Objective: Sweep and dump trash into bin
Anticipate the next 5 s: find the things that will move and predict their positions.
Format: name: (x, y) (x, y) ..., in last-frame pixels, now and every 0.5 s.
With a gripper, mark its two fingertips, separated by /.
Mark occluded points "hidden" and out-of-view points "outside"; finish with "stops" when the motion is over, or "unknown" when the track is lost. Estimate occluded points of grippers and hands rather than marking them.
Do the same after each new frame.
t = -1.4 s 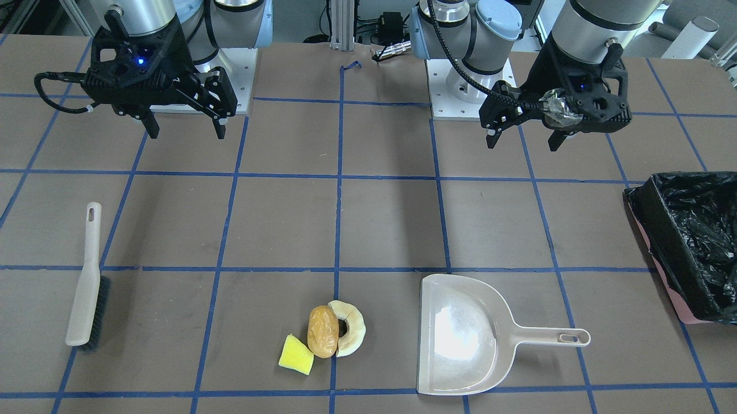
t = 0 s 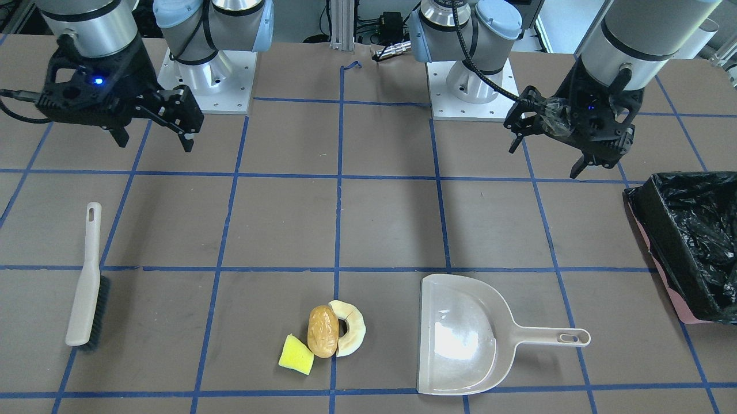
white hand brush: (87, 284) (87, 284) (87, 284) (87, 284) (89, 285) (90, 286) (92, 287) (131, 290) (173, 294) (215, 300) (255, 312)
robot's left gripper: (566, 174)/(511, 151) (581, 206)/(537, 168) (592, 274)/(560, 227) (596, 327)/(573, 278) (566, 352)/(556, 303) (559, 354)/(551, 306) (558, 356)/(550, 309) (559, 357)/(550, 310) (556, 355)/(548, 313) (553, 347)/(548, 323) (554, 343)/(551, 326)
robot's right gripper: (191, 149)/(131, 144) (134, 176)/(76, 173) (117, 222)/(64, 229) (107, 224)/(62, 234) (120, 220)/(80, 229) (118, 222)/(85, 229) (105, 226)/(92, 228) (119, 231)/(106, 231) (181, 232)/(167, 230) (246, 232)/(233, 230) (275, 244)/(262, 242)

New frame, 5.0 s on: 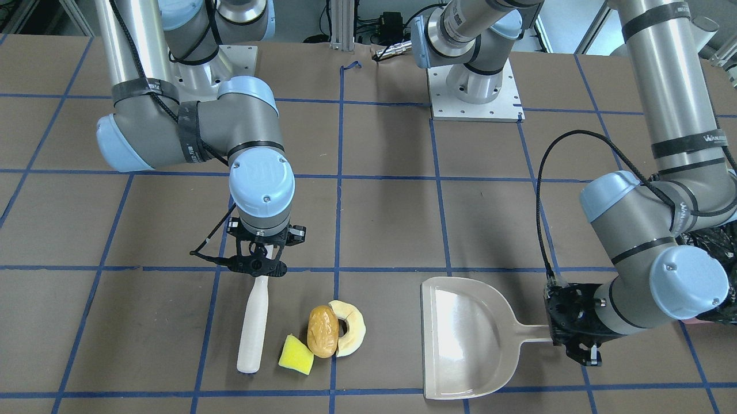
white hand brush: (254, 312) (268, 313) (281, 315) (297, 315) (319, 307) (337, 302) (352, 301) (366, 304) (377, 309) (385, 313) (399, 316)
white dustpan: (481, 337) (477, 340) (473, 343) stops
yellow-green sponge: (296, 354) (301, 355) (306, 357) (315, 356) (337, 347) (352, 343) (362, 343) (380, 348) (392, 358) (400, 372) (405, 373)
brown oval bread roll: (322, 331) (324, 331) (326, 330) (332, 328) (352, 320) (367, 317) (380, 318) (396, 320) (415, 326) (432, 335) (433, 335)
pale curved pastry: (349, 327) (350, 326) (351, 326) (357, 323) (375, 314) (386, 309) (394, 307) (409, 308) (418, 306) (424, 303) (435, 303)
robot's left gripper: (554, 343)/(551, 326) (555, 342)/(551, 325) (548, 341)/(543, 324) (544, 339)/(539, 322) stops
robot's right gripper: (275, 244)/(262, 242) (276, 250)/(263, 249) (292, 249)/(279, 248) (311, 249)/(298, 247) (336, 244)/(323, 242) (359, 238)/(347, 236) (378, 239)/(367, 236) (393, 243)/(381, 241) (403, 248)/(391, 246) (408, 250)/(396, 247) (417, 251)/(405, 249)

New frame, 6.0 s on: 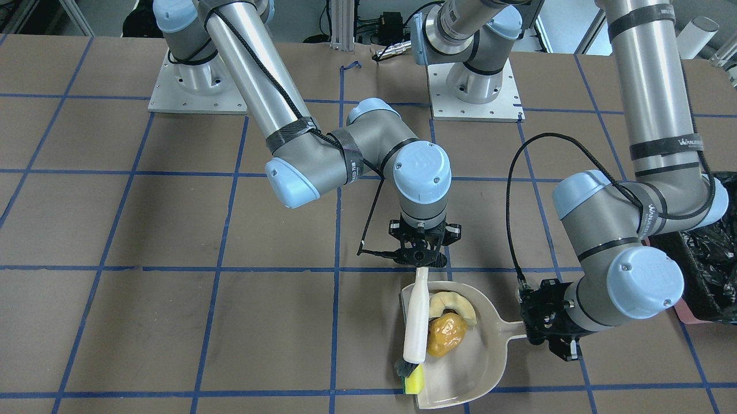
white hand brush: (417, 313) (435, 310) (449, 306) (456, 301) (458, 298) (456, 298) (455, 297) (457, 301) (445, 310) (386, 324) (327, 339)
white dustpan: (466, 343) (466, 343) (466, 343) (466, 343) (467, 343) (467, 343) (467, 343) (468, 343) (471, 342) (479, 341) (486, 340)
yellow-green sponge: (413, 376) (425, 373) (437, 369) (448, 362) (450, 359) (449, 359) (447, 358) (433, 348) (419, 337) (427, 337) (435, 337)
brown oval bread roll: (444, 335) (458, 342) (468, 347) (472, 349) (473, 350) (473, 350) (473, 350) (474, 350) (478, 349) (486, 349) (495, 348)
pale curved pastry: (454, 307) (461, 311) (467, 315) (467, 319) (466, 319) (464, 319) (461, 319) (459, 317) (459, 316) (466, 314) (473, 312)
robot's right gripper: (433, 246)/(421, 245) (450, 242)/(437, 241) (467, 237)/(454, 237) (476, 228)/(463, 228) (479, 222)/(466, 221) (481, 221)/(468, 218) (489, 222)/(476, 219) (488, 226)/(475, 224) (478, 237)/(464, 236) (460, 242)/(446, 240) (405, 264)/(391, 262)

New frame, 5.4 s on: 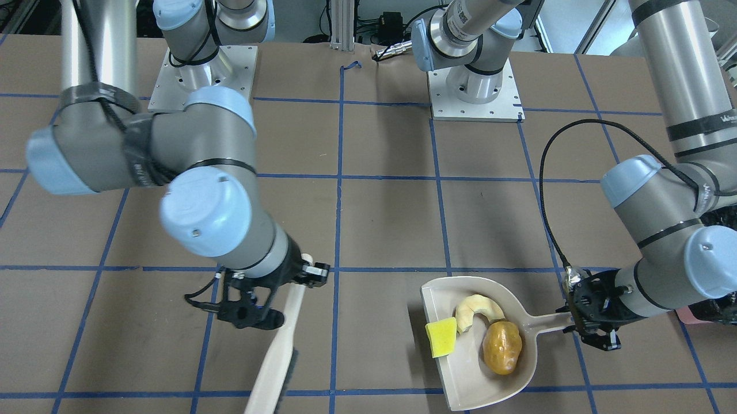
white hand brush: (280, 351) (201, 332) (123, 314) (84, 304) (82, 303) (81, 302) (82, 298) (85, 292) stops
white dustpan: (493, 339) (560, 304) (628, 269) (673, 243) (698, 225) (722, 207) (735, 197) (735, 194) (733, 206) (730, 223) (700, 267)
yellow-green sponge: (441, 337) (519, 304) (596, 271) hidden hidden hidden hidden (721, 258) (719, 255) stops
brown oval bread roll: (502, 347) (571, 313) (640, 279) hidden hidden hidden hidden (712, 285) (712, 285) (712, 285) hidden
pale curved pastry: (479, 310) (541, 277) (604, 243) hidden hidden hidden hidden (697, 243) hidden hidden hidden
robot's left gripper: (562, 330)/(556, 313) (602, 309)/(594, 293) (678, 272)/(670, 256) outside outside outside outside outside outside outside outside
robot's right gripper: (319, 282)/(305, 279) (207, 270)/(194, 267) (135, 242)/(121, 241) (103, 232)/(89, 232) (96, 240)/(82, 240) (105, 239)/(92, 239) (105, 238)/(92, 238) (105, 237)/(84, 237) (103, 237)/(62, 236) (63, 217)/(6, 215) (49, 175)/outside

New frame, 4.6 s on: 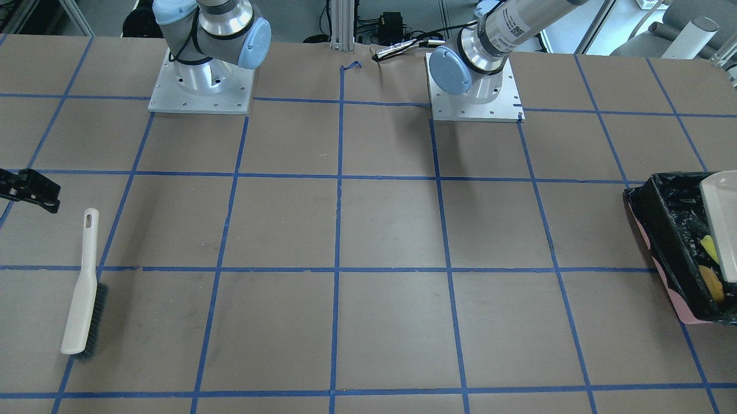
white dustpan: (730, 225) (695, 274) (627, 300) (539, 312) (483, 322) (477, 327) stops
robot's left gripper: outside outside (682, 326)/(675, 306) (581, 334)/(580, 317) (555, 339)/(554, 322) (551, 343)/(549, 326) (548, 349)/(546, 319) (551, 341)/(544, 306) (535, 297)/(520, 260) (529, 206)/(494, 177) (516, 151)/(469, 136)
robot's right gripper: (55, 210)/outside (58, 174)/outside (167, 170)/(99, 168) (194, 141)/(128, 141) (202, 146)/(138, 147) (201, 152)/(137, 153) (201, 152)/(138, 153) (200, 152)/(137, 152) (201, 152)/(139, 150) stops

